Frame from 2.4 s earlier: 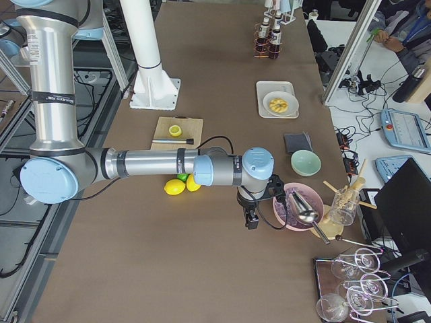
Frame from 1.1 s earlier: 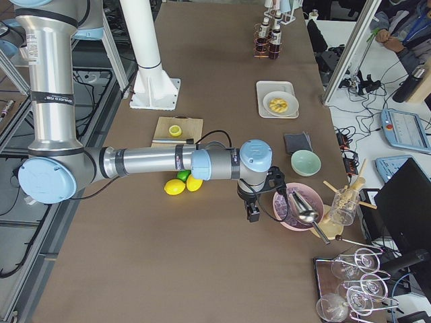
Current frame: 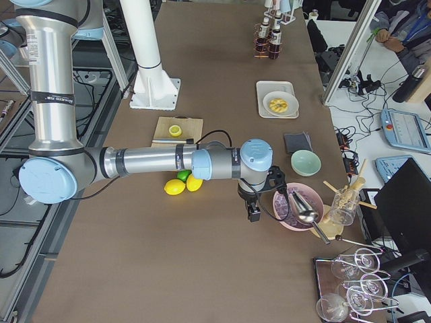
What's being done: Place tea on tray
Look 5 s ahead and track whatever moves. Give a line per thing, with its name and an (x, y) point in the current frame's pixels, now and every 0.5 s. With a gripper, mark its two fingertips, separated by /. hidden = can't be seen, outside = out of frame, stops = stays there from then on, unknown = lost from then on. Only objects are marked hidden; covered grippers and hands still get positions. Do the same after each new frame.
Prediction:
robot's left gripper: outside/(245, 1) outside/(246, 0) outside outside outside/(258, 5) (262, 9)/(262, 17) (266, 13)/(265, 20) (266, 16)/(265, 23) (266, 18)/(265, 24) stops
robot's right gripper: (244, 195)/(251, 217) (244, 194)/(251, 216) (246, 189)/(254, 210) (249, 184)/(257, 205) (248, 185)/(256, 206) (247, 187)/(254, 209) (246, 189)/(253, 211) stops

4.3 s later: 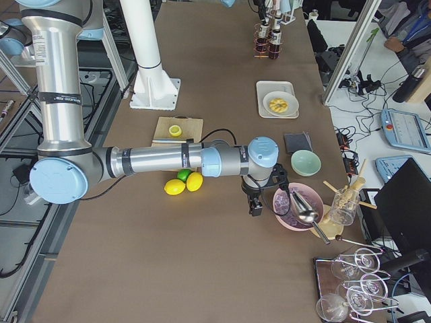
dark tea bottle with white label: (262, 36) (262, 36) (262, 35) (263, 29) (263, 19) (259, 17) (254, 23) (245, 39) (239, 59) (233, 79) (231, 81)
robot's left gripper: (265, 19)/(264, 24) (265, 21)/(264, 24) (265, 21)/(264, 24) (266, 16)/(265, 19) (264, 5)/(263, 7) outside (258, 3)/(257, 5) (249, 21)/(248, 23) (241, 47)/(239, 50) (235, 64)/(233, 67) (233, 66)/(232, 69)
robot's right gripper: (245, 190)/(252, 212) (245, 190)/(251, 212) (245, 190)/(251, 212) (245, 190)/(251, 211) (245, 189)/(252, 210) (244, 186)/(250, 208) (243, 183)/(250, 204) stops

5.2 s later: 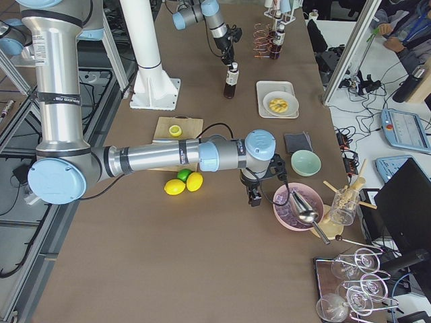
dark tea bottle with white label: (231, 81) (230, 82) (228, 83) (228, 83) (228, 83) (228, 83) (228, 83) (229, 83) (233, 80) (237, 78) (251, 72)
robot's left gripper: (233, 66)/(232, 69) (232, 67)/(230, 71) (233, 58)/(228, 67) (249, 38)/(245, 46) (255, 21)/(251, 27) (250, 14)/(247, 21) (247, 12)/(243, 18) (247, 12)/(243, 18) (247, 12)/(243, 18) (246, 12)/(242, 18) (235, 6)/(232, 12)
robot's right gripper: (244, 181)/(251, 202) (244, 178)/(252, 200) (248, 157)/(255, 177) (247, 101)/(249, 118) (232, 64)/(231, 79) (225, 55)/(224, 66) (225, 59)/(225, 69) (228, 65)/(228, 73) (230, 67)/(230, 72) (235, 65)/(235, 69) (250, 56)/(251, 59)

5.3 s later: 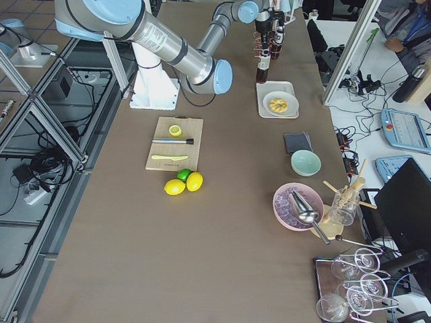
dark tea bottle with white label: (263, 67) (269, 70) (274, 73) (277, 75) stops
robot's left gripper: outside outside outside outside outside outside outside/(233, 2) outside/(235, 2) outside outside outside
robot's right gripper: (264, 51)/(264, 55) (278, 56)/(278, 60) (280, 59)/(281, 63) (281, 55)/(282, 64) (285, 58)/(286, 70) (286, 94)/(290, 109) (272, 150)/(277, 169) (249, 194)/(253, 218) (238, 207)/(244, 231) (237, 203)/(243, 227) (238, 200)/(245, 222)

